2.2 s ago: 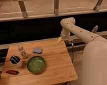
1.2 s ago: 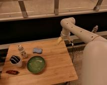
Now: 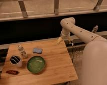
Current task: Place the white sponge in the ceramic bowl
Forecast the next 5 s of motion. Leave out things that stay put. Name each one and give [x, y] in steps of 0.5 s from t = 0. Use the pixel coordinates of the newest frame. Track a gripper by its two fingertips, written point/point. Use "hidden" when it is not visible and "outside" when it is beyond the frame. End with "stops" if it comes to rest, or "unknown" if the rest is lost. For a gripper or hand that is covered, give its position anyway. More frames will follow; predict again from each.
robot's right gripper: [58, 44]/[67, 41] [53, 44]/[61, 39] [43, 46]/[49, 38] [43, 46]/[49, 38] [42, 45]/[48, 37] [37, 45]/[41, 37] [36, 47]/[40, 38] [36, 48]/[39, 41] [36, 52]/[39, 45] [36, 54]/[40, 47] [36, 55]/[40, 48]

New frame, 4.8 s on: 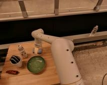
pale blue-white sponge: [37, 51] [37, 51] [37, 51] [37, 51] [36, 50] [36, 47] [40, 47] [39, 50] [37, 53] [36, 56] [34, 58]
robot's right gripper: [36, 54]/[40, 48] [35, 55]/[39, 48] [35, 54]/[38, 47] [36, 53]/[37, 50] [36, 51]/[36, 50] [36, 47]/[36, 47] [39, 46]/[40, 46] [39, 50]/[39, 49] [35, 54]/[36, 53] [34, 58]/[34, 58] [34, 58]/[34, 58]

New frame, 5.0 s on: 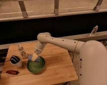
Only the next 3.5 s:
pale blue-white sponge: [34, 58] [35, 60] [36, 62] [36, 62] [36, 62] [36, 62] [36, 62] [37, 62]
robot's right gripper: [34, 58]/[34, 58] [35, 60]/[35, 60] [35, 62]/[36, 62] [35, 62]/[36, 62] [35, 62]/[36, 62] [35, 63]/[36, 61] [33, 66]/[37, 59] [33, 66]/[38, 58]

